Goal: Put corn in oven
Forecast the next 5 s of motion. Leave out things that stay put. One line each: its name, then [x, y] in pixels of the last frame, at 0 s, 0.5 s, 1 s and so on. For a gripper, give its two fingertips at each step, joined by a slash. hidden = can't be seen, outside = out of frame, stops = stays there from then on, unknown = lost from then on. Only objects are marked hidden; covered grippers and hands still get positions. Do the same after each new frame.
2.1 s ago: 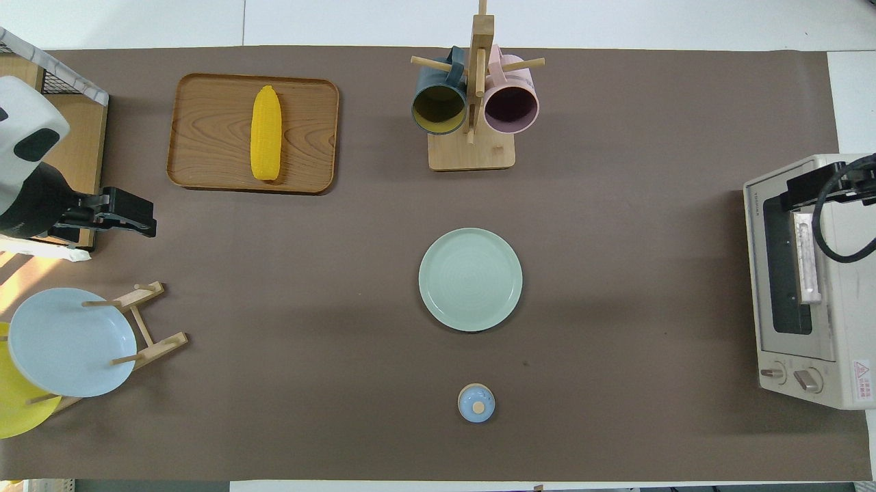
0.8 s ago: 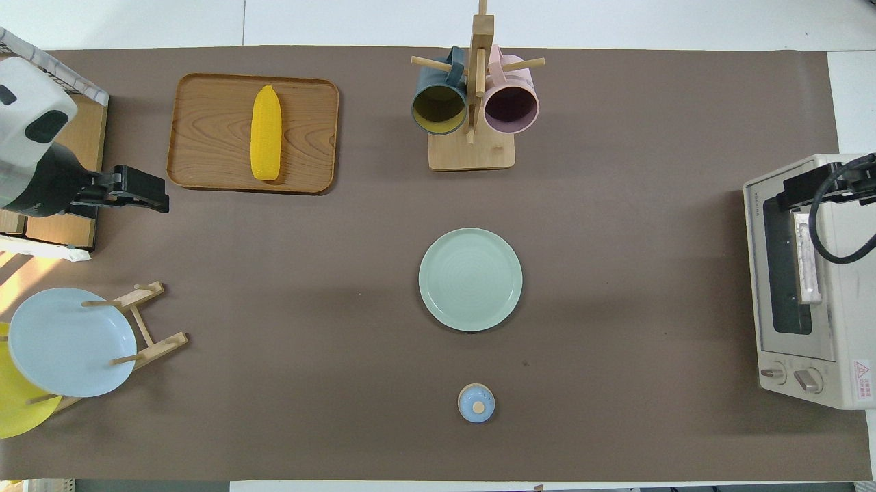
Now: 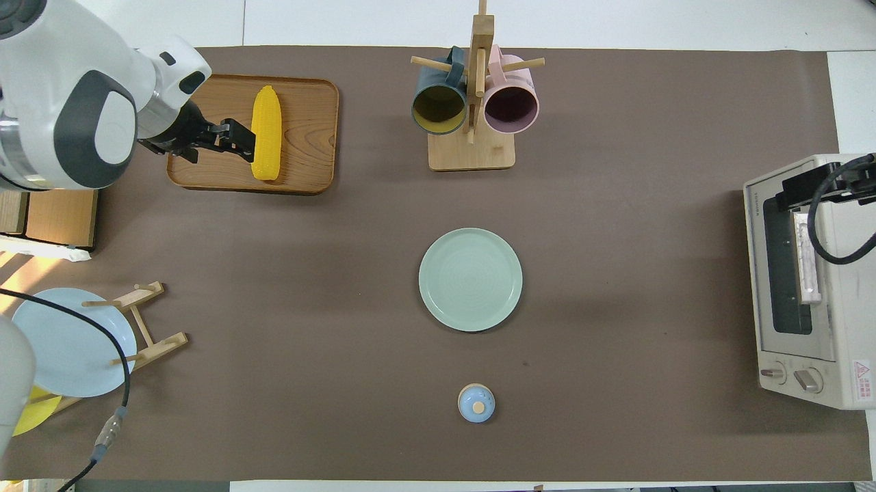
yellow corn cob: [266, 133] [266, 133] [266, 133] [266, 132] [267, 131] [263, 136] [304, 174] [397, 231] [460, 268] [466, 274] [468, 279]
toaster oven door with glass window: [790, 260] [790, 260] [790, 260] [790, 260] [790, 260] [784, 260] [767, 262] [738, 264] [715, 267] stops
robot's left gripper: [251, 152]/[200, 153] [277, 133]/[230, 133] [283, 135]/[238, 134] [286, 138]/[246, 137] [280, 138]/[253, 137] [268, 134]/[238, 136] [350, 201]/[317, 204] [446, 255]/[415, 258] [473, 269]/[444, 271] [481, 277]/[453, 278] [481, 272]/[434, 275]
robot's right gripper: [860, 195]/[784, 202] [859, 201]/[790, 205] [803, 230]/[794, 230] [816, 253]/[815, 253] [816, 257]/[815, 257] [803, 257]/[803, 257] [749, 256]/[749, 256] [682, 254]/[682, 254] [661, 257]/[660, 257] [654, 257]/[653, 257] [635, 253]/[623, 252]

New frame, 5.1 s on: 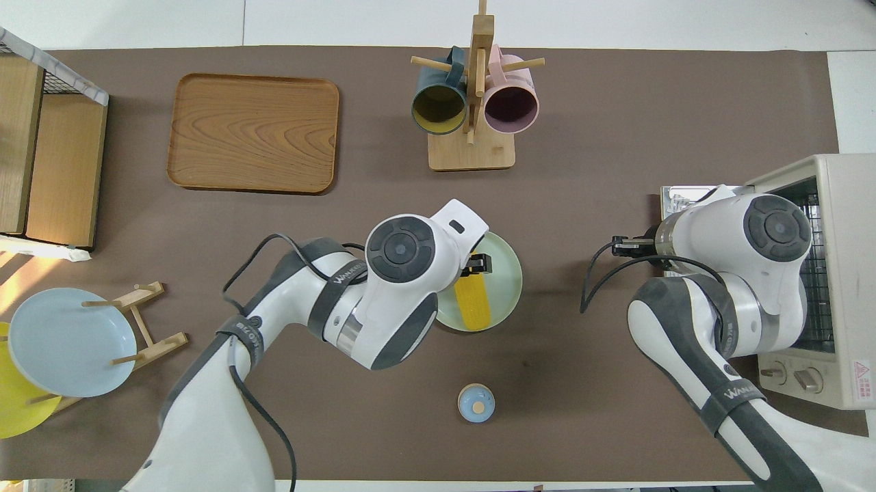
yellow corn cob: [468, 280] [468, 280] hidden hidden [468, 280] [476, 279] [500, 272] [542, 253] hidden hidden hidden
pale green plate: [469, 279] [469, 279] [469, 279] [469, 279] [469, 279] [478, 278] [497, 273] [537, 255] hidden hidden hidden
robot's left gripper: [474, 267]/[425, 270] [349, 198]/[293, 212] [210, 180]/[147, 191] [161, 212]/[93, 219] [158, 226]/[88, 233] [144, 223]/[73, 226] stops
robot's right gripper: [639, 251]/[620, 250] [630, 227]/[577, 229] [498, 248]/[442, 244] [426, 266]/[377, 261] [436, 281]/[392, 277] [432, 281]/[424, 280] [449, 268]/[447, 268] [478, 258]/[476, 258] [586, 229]/[585, 229] [688, 241]/[686, 241] [723, 255]/[722, 255]

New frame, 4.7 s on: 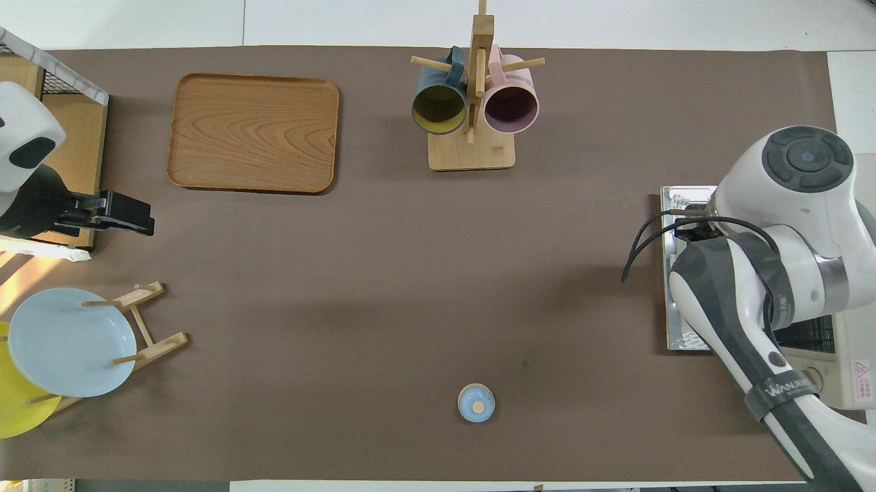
toaster oven door with glass window: [712, 268] [712, 268] [712, 268] [712, 268] [712, 268] [712, 268] [712, 268] [712, 268] [712, 268] [734, 265] [775, 261]
robot's right gripper: [709, 244]/[707, 243] [735, 260]/[733, 260] [734, 266]/[729, 265] [745, 267]/[725, 265] [720, 248]/[701, 247] [659, 250]/[659, 250] [647, 260]/[647, 260] [656, 264]/[655, 264] [659, 265]/[659, 265] [703, 251]/[702, 251] [786, 247]/[786, 248]

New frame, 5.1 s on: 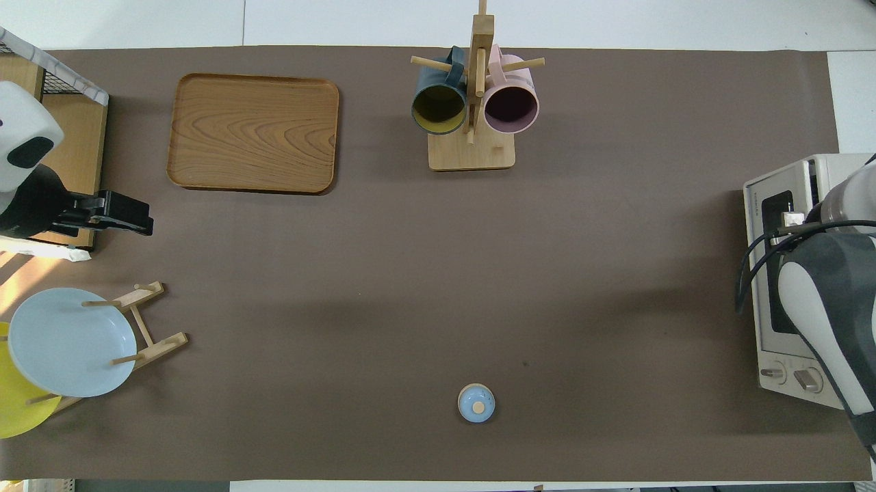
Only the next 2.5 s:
robot's right gripper: [795, 249]/[794, 249] [819, 250]/[814, 250] [774, 230]/[742, 235] [793, 232]/[720, 239] [797, 231]/[724, 236] [800, 228]/[726, 234]

